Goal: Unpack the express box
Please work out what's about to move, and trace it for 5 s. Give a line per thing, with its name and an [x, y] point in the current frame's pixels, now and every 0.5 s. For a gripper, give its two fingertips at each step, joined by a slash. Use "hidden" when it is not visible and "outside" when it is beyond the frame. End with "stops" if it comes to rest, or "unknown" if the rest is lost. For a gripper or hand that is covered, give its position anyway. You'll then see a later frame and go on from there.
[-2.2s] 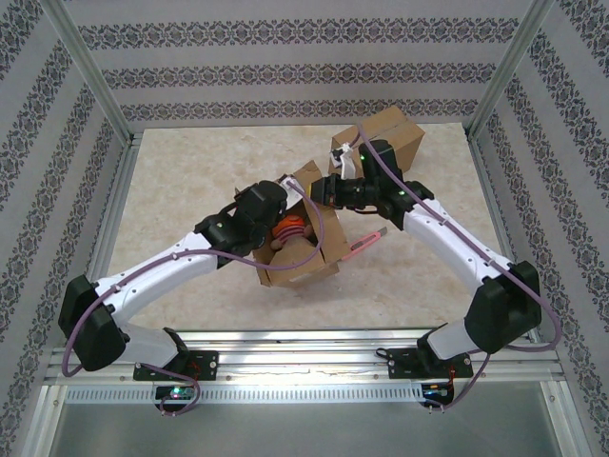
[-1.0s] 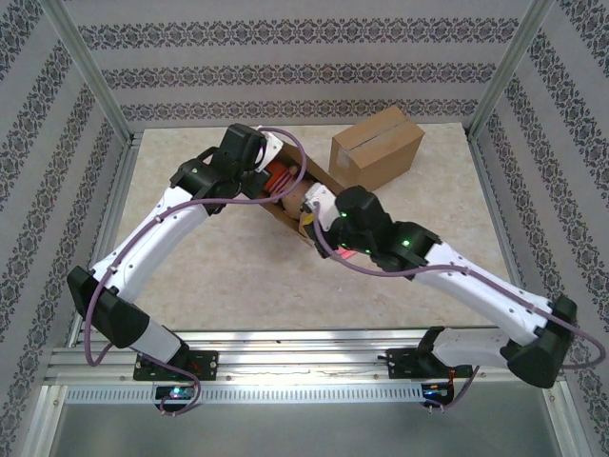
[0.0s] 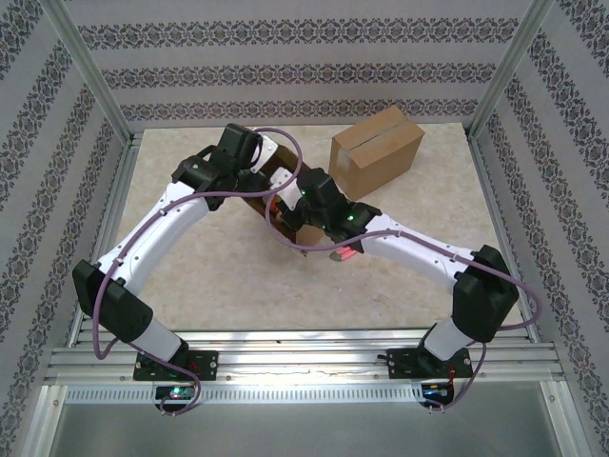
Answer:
open cardboard box: [288, 198] [288, 202] [291, 205] [289, 203] [294, 202] [297, 203] [279, 193] [270, 175] [258, 155] [254, 139] [256, 134]
plush doll with orange shorts: [290, 211] [293, 215] [295, 213] hidden hidden [296, 209] [299, 200] [324, 174] [394, 190] [439, 237] [442, 254]
robot's left gripper: [250, 172]/[250, 172] [255, 174]/[256, 174] [256, 174]/[257, 174] [255, 172]/[255, 172] [254, 174]/[255, 175] [257, 178]/[257, 178] [247, 172]/[247, 172] [228, 165]/[228, 165] [209, 158]/[210, 158] [209, 141]/[209, 141] [209, 137]/[219, 134]
robot's right gripper: [280, 199]/[280, 198] [292, 211]/[292, 210] [287, 219]/[302, 205] [285, 214]/[302, 198] [296, 210]/[296, 210] [295, 207]/[295, 207] [303, 200]/[303, 200] [323, 171]/[323, 171] [410, 182]/[410, 182] [442, 230]/[443, 230] [442, 244]/[442, 244]

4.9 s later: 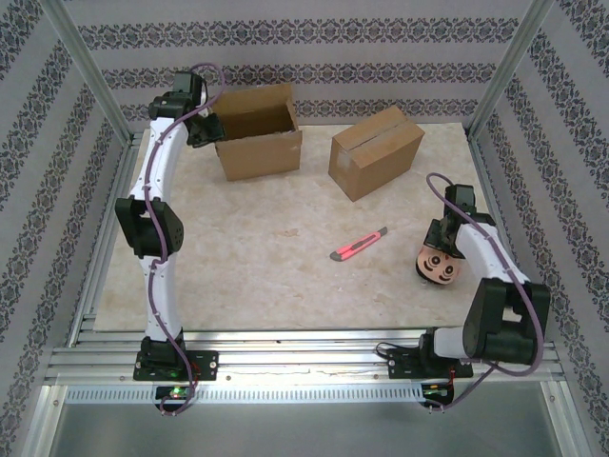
taped cardboard box: [376, 152] [376, 152] [376, 152] [376, 152] [374, 153] [363, 156] [336, 179] [321, 197] [314, 207] [307, 217] [308, 216]
robot's left gripper: [211, 139]/[218, 137] [201, 137]/[230, 126] [195, 111]/[228, 103] [218, 151]/[250, 148] [222, 162]/[255, 161] [226, 164]/[258, 163] [226, 174]/[258, 173] [237, 193]/[267, 192] [250, 206]/[279, 204] [254, 209]/[282, 207] [265, 190]/[292, 188]
robot's right gripper: [442, 243]/[442, 243] [438, 239]/[453, 246] [432, 210]/[465, 226] [424, 133]/[452, 146] [408, 111]/[431, 122] [385, 132]/[401, 140] [357, 154]/[371, 158] [334, 191]/[355, 202] [332, 207]/[354, 223] [328, 211]/[351, 229] [319, 224]/[343, 241]

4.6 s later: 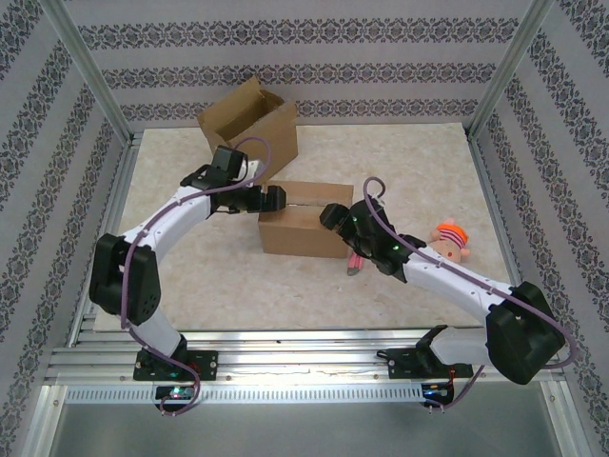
taped cardboard box: [305, 219] [309, 215] [311, 211] [310, 209] [305, 204] stops
pink utility knife: [359, 247] [359, 247] [359, 247] [359, 247] [359, 247] [359, 247] [359, 247] [359, 247] [366, 238] [383, 216] [373, 206]
robot's left gripper: [255, 205]/[283, 204] [266, 186]/[293, 184] [258, 181]/[287, 180] [243, 161]/[275, 162] [240, 172]/[272, 172] [240, 174]/[272, 173] [237, 181]/[269, 179] [237, 181]/[269, 180] [237, 182]/[269, 180] [254, 188]/[284, 188] [302, 188]/[329, 193]
robot's right gripper: [326, 214]/[349, 231] [316, 226]/[340, 243] [312, 230]/[335, 246] [303, 232]/[327, 246] [295, 223]/[320, 235] [341, 234]/[372, 246] [347, 261]/[374, 267] [343, 266]/[365, 270] [352, 266]/[364, 268] [368, 245]/[377, 248] [372, 230]/[380, 231]

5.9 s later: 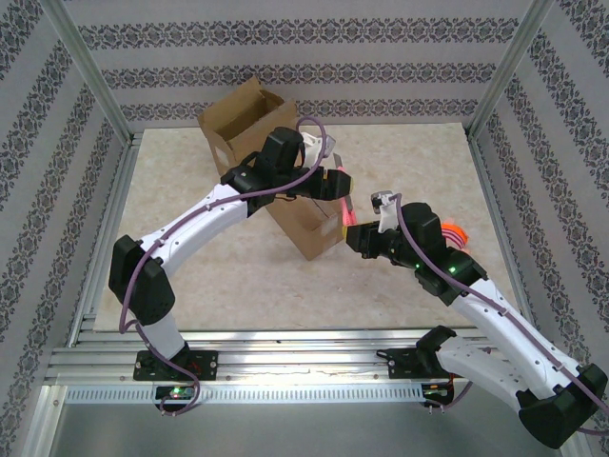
pink utility knife: [344, 195] [344, 195] [331, 185] [323, 171] [322, 168] [321, 165] [320, 163] [320, 161] [314, 144] [307, 149] [304, 159]
robot's left gripper: [338, 184]/[352, 186] [348, 184]/[350, 184] [327, 169]/[329, 169] [326, 160]/[327, 160] [325, 159]/[326, 158] [325, 157]/[325, 157] [324, 157]/[325, 157] [316, 159]/[325, 158] [257, 172]/[278, 162] [257, 197]/[278, 181] [264, 199]/[281, 183]
robot's right gripper: [345, 229]/[352, 228] [343, 230]/[350, 229] [332, 215]/[348, 218] [328, 194]/[331, 195] [324, 188]/[324, 188] [327, 184]/[327, 184] [329, 182]/[329, 182] [329, 182]/[329, 182] [324, 160]/[327, 160] [308, 158]/[313, 156] [310, 168]/[315, 165]

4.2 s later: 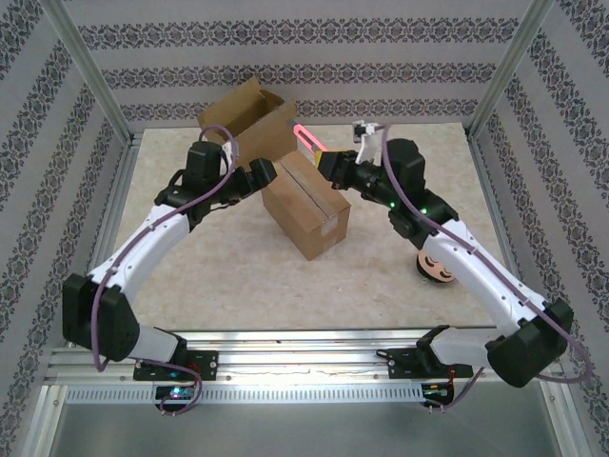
pink utility knife: [308, 140] [305, 154] [303, 163] [300, 170] [292, 172] [292, 171] [291, 171] [292, 171] [293, 172] [295, 174] [299, 177]
robot's left gripper: [252, 186]/[274, 172] [260, 197]/[279, 181] [266, 200]/[282, 183] [267, 202]/[282, 186] [271, 201]/[283, 185] stops
robot's right gripper: [317, 155]/[321, 155] [310, 164]/[315, 162] [308, 169]/[313, 167] [300, 177]/[305, 175] [295, 180]/[299, 177] [295, 178]/[300, 175] [295, 179]/[299, 176] [296, 178]/[300, 176] [297, 181]/[302, 178] [299, 182]/[304, 179] [303, 186]/[308, 183]

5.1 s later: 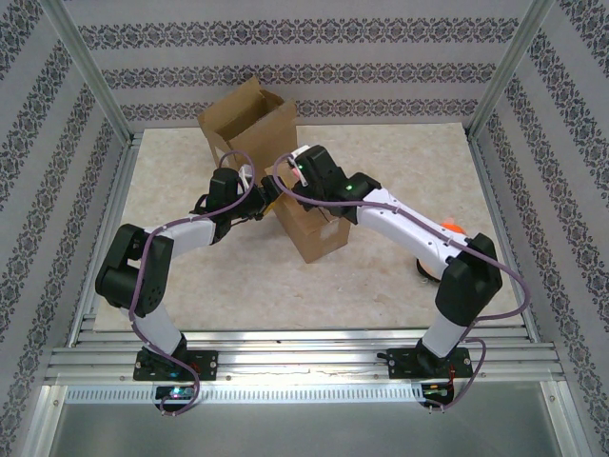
pink utility knife: [300, 178] [304, 183] [308, 192] [313, 200] [318, 210] [330, 222] [357, 234] hidden hidden hidden hidden
robot's left gripper: [274, 201]/[286, 187] [274, 201]/[286, 187] [274, 201]/[286, 187] [274, 201]/[286, 187] [274, 201]/[286, 187] [275, 201]/[286, 186] [276, 200]/[287, 186] [277, 172]/[292, 158] [276, 133]/[293, 128] [280, 152]/[298, 150] [270, 166]/[289, 166]
robot's right gripper: [304, 187]/[309, 184] [308, 192]/[313, 189] [313, 198]/[318, 196] [320, 211]/[325, 209] [325, 223]/[330, 221] [336, 239]/[341, 237] [351, 250]/[357, 248] [387, 246]/[393, 245] [372, 236]/[377, 235] [353, 228]/[358, 228] [357, 218]/[362, 217]

